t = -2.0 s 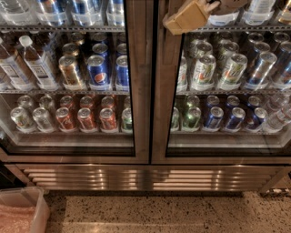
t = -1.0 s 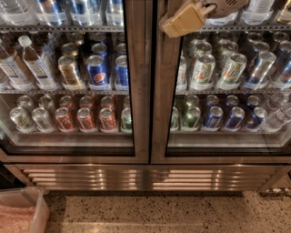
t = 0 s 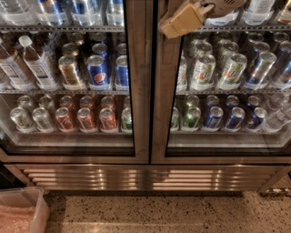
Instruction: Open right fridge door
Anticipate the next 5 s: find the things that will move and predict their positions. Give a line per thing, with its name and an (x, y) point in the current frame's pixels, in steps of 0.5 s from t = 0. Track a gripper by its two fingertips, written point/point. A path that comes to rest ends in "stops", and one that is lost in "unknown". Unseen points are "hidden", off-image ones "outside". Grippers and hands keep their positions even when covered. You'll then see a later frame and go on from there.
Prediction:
robot gripper with tan fingers: (161, 25)/(176, 16) (162, 25)/(177, 16) (162, 24)/(177, 15) (163, 24)/(178, 15) (163, 23)/(178, 14) (163, 23)/(178, 13) (163, 22)/(178, 13) stops

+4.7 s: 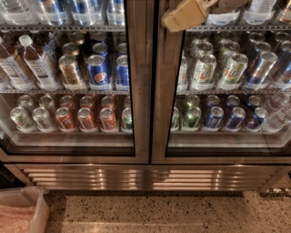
robot gripper with tan fingers: (164, 20)/(179, 11) (163, 20)/(178, 11) (163, 19)/(178, 10) (163, 18)/(178, 9) (162, 16)/(177, 8) stops

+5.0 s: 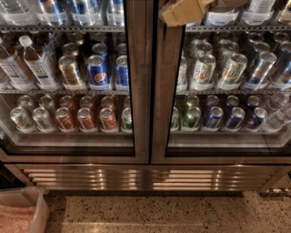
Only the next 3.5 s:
robot gripper with tan fingers: (161, 15)/(176, 6) (161, 14)/(176, 6) (161, 14)/(176, 5) (162, 14)/(177, 5) (161, 14)/(176, 5) (165, 17)/(178, 9) (174, 25)/(181, 18) (184, 34)/(184, 27)

